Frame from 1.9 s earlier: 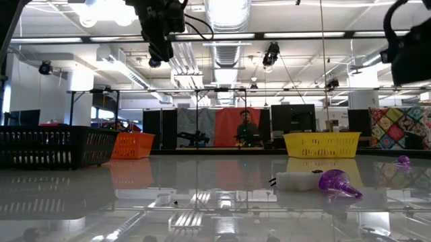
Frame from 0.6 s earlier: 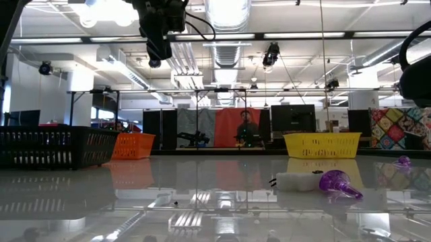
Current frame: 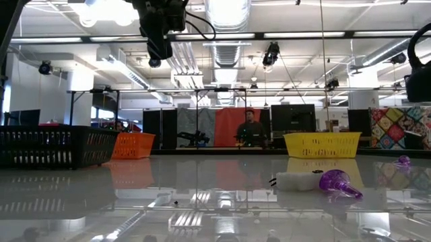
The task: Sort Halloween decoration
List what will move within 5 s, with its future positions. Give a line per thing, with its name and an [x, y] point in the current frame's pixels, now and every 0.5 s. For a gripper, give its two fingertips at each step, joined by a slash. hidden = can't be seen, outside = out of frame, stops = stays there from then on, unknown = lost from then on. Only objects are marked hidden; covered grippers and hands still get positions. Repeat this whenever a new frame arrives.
small black toy spider: hidden hidden [385, 133] [295, 119] [248, 111] [216, 103] [189, 101] [169, 108] [149, 104] [129, 123] hidden
robot's left gripper: [163, 57]/[161, 51] [163, 57]/[161, 51] [161, 60]/[159, 54] [155, 49]/[153, 44] [145, 40]/[143, 35] [142, 42]/[140, 39] [144, 42]/[142, 38] [142, 43]/[142, 39] [142, 43]/[142, 39] [141, 43]/[141, 39] [139, 43]/[138, 39]
robot's right gripper: outside outside [381, 125]/[381, 125] [297, 120]/[297, 120] [248, 109]/[248, 109] [216, 94]/[216, 94] [185, 93]/[185, 93] [170, 104]/[170, 104] [149, 104]/[149, 104] [133, 117]/[133, 117] [131, 118]/[133, 122]

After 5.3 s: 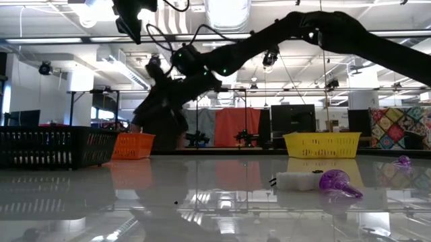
robot's left gripper: [138, 43]/[138, 39] [136, 44]/[136, 39] [116, 64]/[114, 57] [101, 64]/[97, 57] [93, 69]/[89, 63] [101, 68]/[98, 61] stops
robot's right gripper: [134, 113]/[138, 119] [180, 102]/[184, 105] [217, 104]/[222, 107] [256, 116]/[260, 116] [302, 102]/[308, 101] [362, 90]/[374, 92] outside outside outside outside [327, 126]/[328, 126]

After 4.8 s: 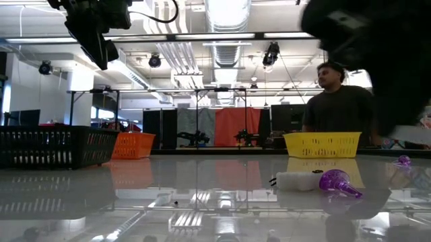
white ghost-shaped decoration: [408, 134] [268, 111] [199, 82] [157, 71] [116, 84] [91, 94] hidden hidden hidden hidden hidden
robot's left gripper: [103, 68]/[99, 61] [103, 68]/[99, 61] [103, 67]/[98, 60] [102, 65]/[98, 58] [102, 62]/[98, 56] [102, 61]/[98, 55] [101, 61]/[97, 55] [94, 63]/[90, 56] stops
robot's right gripper: [391, 135]/[392, 135] [255, 113]/[255, 114] [192, 83]/[192, 84] [156, 71]/[157, 71] [113, 85]/[114, 85] [86, 100]/[87, 101] [90, 102]/[102, 112] [194, 112]/[204, 116] [238, 110]/[247, 109] [243, 93]/[254, 93] [322, 74]/[331, 73]

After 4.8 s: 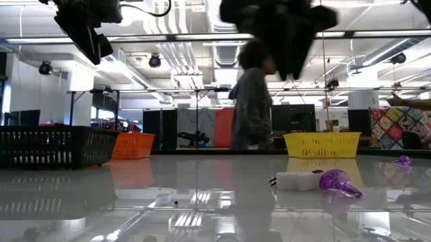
translucent purple toy: [402, 161] [402, 161] [402, 161] [402, 161] [402, 161] [402, 161] [402, 161] [402, 161] [391, 155] [358, 138] [332, 128]
robot's left gripper: [95, 62]/[90, 56] [101, 61]/[97, 55] [103, 60]/[99, 54] [105, 60]/[101, 54] [105, 60]/[101, 54] [105, 60]/[101, 54] [105, 60]/[100, 54] [97, 62]/[91, 56] [97, 62]/[92, 56] [98, 62]/[93, 56] [100, 62]/[96, 56]
robot's right gripper: [285, 80]/[294, 79] [357, 85]/[365, 84] [399, 130]/[407, 128] [391, 151]/[402, 149] [390, 153]/[403, 151] [395, 154]/[410, 153] [403, 165]/[418, 162] [409, 167]/[413, 167] [409, 157]/[409, 157] [360, 134]/[360, 134] [328, 124]/[328, 124]

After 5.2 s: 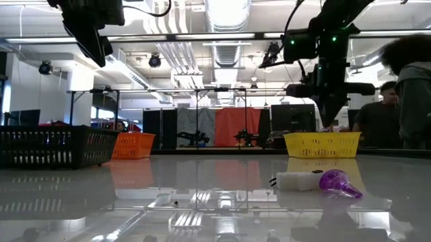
white ghost-shaped decoration: [299, 182] [299, 182] [299, 182] [299, 182] [299, 182] [299, 182] [299, 182] [299, 182] [306, 180] [324, 175] [292, 136]
translucent purple toy: [339, 183] [339, 183] [339, 183] [339, 183] [339, 183] [339, 183] [339, 183] [339, 183] [352, 183] [374, 183] [385, 183]
robot's left gripper: [101, 65]/[98, 59] [101, 66]/[99, 60] [101, 66]/[99, 60] [102, 67]/[100, 61] [102, 66]/[99, 61] [88, 61]/[84, 53] [83, 61]/[78, 54] stops
robot's right gripper: [327, 127]/[327, 127] [329, 128]/[332, 127] [317, 107]/[323, 107] [340, 78]/[348, 79] [385, 56]/[396, 58] [328, 64]/[339, 75] [313, 106]/[315, 118] [303, 156]/[300, 162] [310, 187]/[306, 188] [324, 187]/[324, 187] [296, 119]/[296, 119]

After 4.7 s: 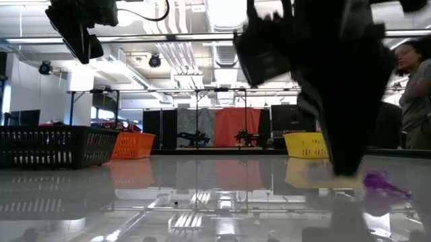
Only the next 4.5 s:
white ghost-shaped decoration: [331, 173] [266, 111] [284, 149] [285, 172] stops
black toy spider: hidden hidden [271, 142] [280, 146] [277, 147] [242, 135] [166, 99] [152, 90] [135, 104] hidden
robot's left gripper: [83, 61]/[79, 54] [84, 61]/[79, 54] [84, 61]/[79, 54] [84, 61]/[78, 54] [84, 61]/[79, 54] [84, 62]/[79, 55] [88, 69]/[83, 64] [93, 72]/[89, 68] [96, 74]/[94, 72] [96, 74]/[94, 71]
robot's right gripper: [336, 169]/[336, 169] [263, 99]/[263, 100] [278, 131]/[278, 131] [291, 139]/[293, 141] [287, 139]/[289, 141] [253, 128]/[253, 128] [170, 94]/[170, 94] [151, 87]/[151, 87] [132, 101]/[133, 101] [123, 106]/[125, 108]

